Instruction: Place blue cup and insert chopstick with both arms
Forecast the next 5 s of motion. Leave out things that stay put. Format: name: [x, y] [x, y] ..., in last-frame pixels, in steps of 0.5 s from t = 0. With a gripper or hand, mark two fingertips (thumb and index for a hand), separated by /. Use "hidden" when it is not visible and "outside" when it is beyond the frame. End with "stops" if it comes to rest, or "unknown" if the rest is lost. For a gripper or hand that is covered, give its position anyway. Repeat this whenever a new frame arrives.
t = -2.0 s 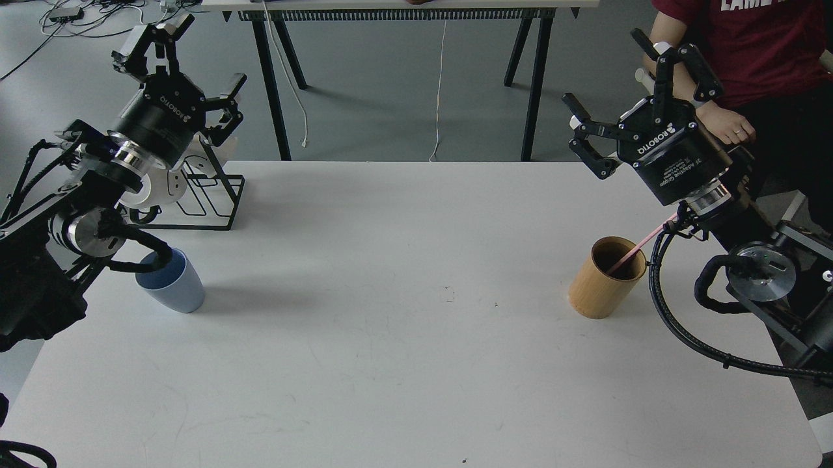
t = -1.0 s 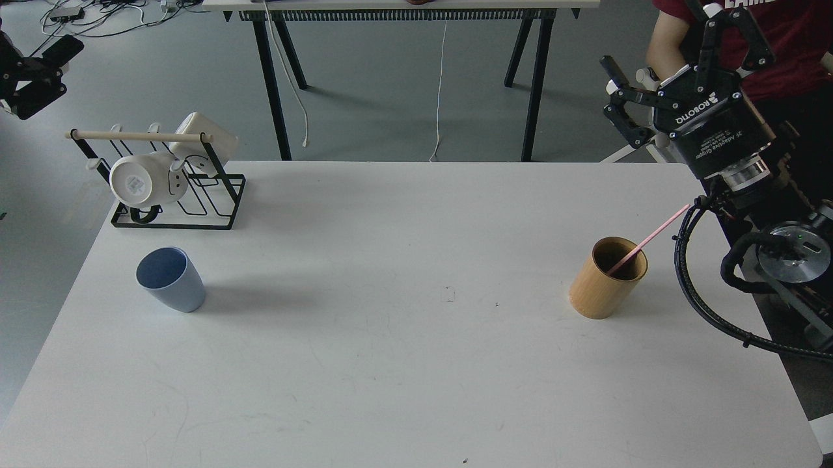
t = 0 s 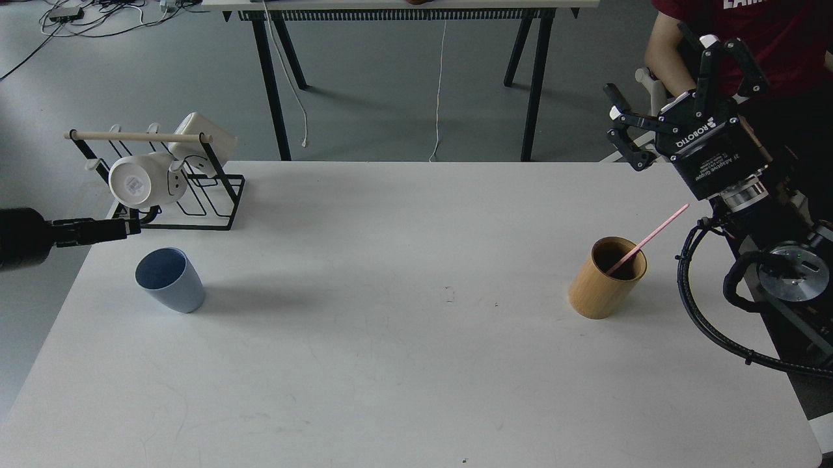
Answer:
blue cup: [171, 279] [171, 279] [171, 279] [170, 280] [168, 280] [203, 256] [350, 225] [399, 250] [419, 263] [427, 275] [428, 277]
robot's left gripper: [131, 225]/[84, 228] [148, 245]/[102, 246] [152, 258]/[106, 260] [159, 265]/[125, 266] [140, 269]/[135, 270] [161, 256]/[159, 256] [330, 217]/[328, 217] [385, 238]/[383, 237] [404, 248]/[402, 246] [416, 262]/[413, 260] [420, 270]/[398, 256]
robot's right gripper: [678, 24]/[609, 81] [678, 30]/[610, 86] [680, 35]/[612, 90] [681, 36]/[614, 91] [680, 39]/[614, 94] [681, 45]/[615, 99] outside/[673, 52] [749, 8]/[674, 59] [746, 10]/[671, 61] stops

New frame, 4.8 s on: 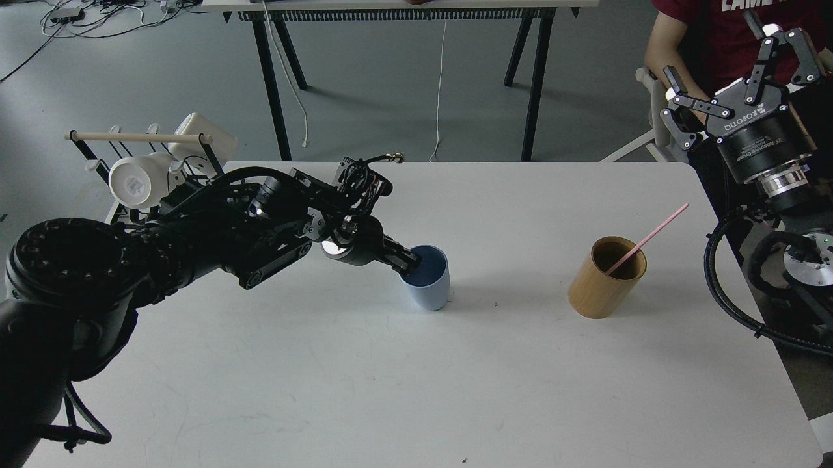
pink chopstick: [639, 246] [639, 246] [639, 246] [639, 246] [639, 246] [639, 246] [639, 245] [638, 244] [673, 192] [621, 142] [486, 159]
hand on the left: outside [820, 5]/[832, 13] outside [802, 1]/[825, 9] [815, 23]/[832, 36] [812, 16]/[832, 26] [807, 6]/[830, 17] [807, 5]/[829, 16] [803, 4]/[825, 15] stops
hand on the right: outside outside outside [748, 51]/[747, 65] [742, 65]/[733, 83] [754, 62]/[749, 78] [751, 55]/[749, 71] [746, 57]/[744, 72] [743, 59]/[740, 75] [742, 63]/[739, 80] [744, 67]/[740, 84]
robot's left gripper: [416, 264]/[407, 257] [432, 245]/[394, 234] [401, 110]/[381, 143] [306, 32]/[329, 86] [307, 57]/[330, 109] [304, 76]/[327, 125] [303, 84]/[326, 133] [302, 87]/[324, 136] [302, 91]/[324, 139] [304, 105]/[326, 152] [300, 134]/[322, 179]
robot's right gripper: [744, 12]/[670, 63] [742, 8]/[668, 59] outside outside [695, 173]/[724, 187] [647, 218]/[668, 229] [638, 219]/[649, 223] [638, 223]/[639, 224] [659, 194]/[659, 194] [677, 66]/[677, 66] [441, 146]/[442, 146]

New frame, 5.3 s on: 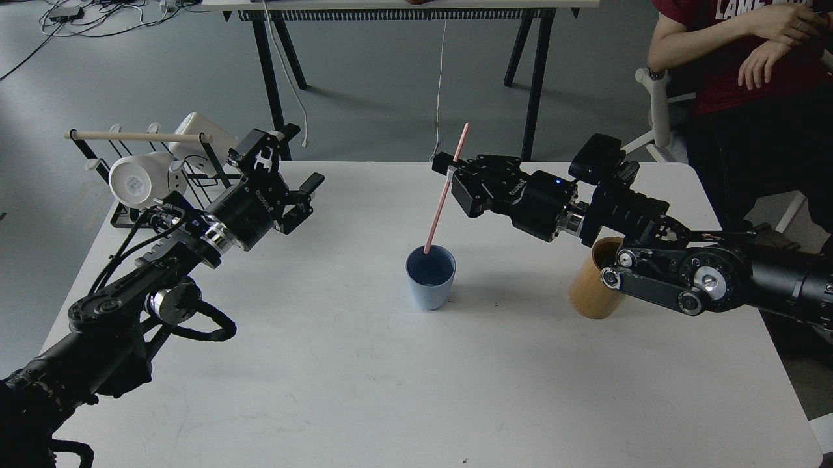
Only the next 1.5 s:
pink chopstick: [446, 190] [430, 225] [420, 241] [431, 241]
robot's left gripper: [300, 134]/[322, 179] [298, 136]/[320, 181] [298, 137]/[319, 181] [273, 114]/[299, 160]
robot's right gripper: [436, 161]/[436, 161] [410, 204]/[425, 193] [402, 195]/[434, 179] [513, 9]/[524, 42]

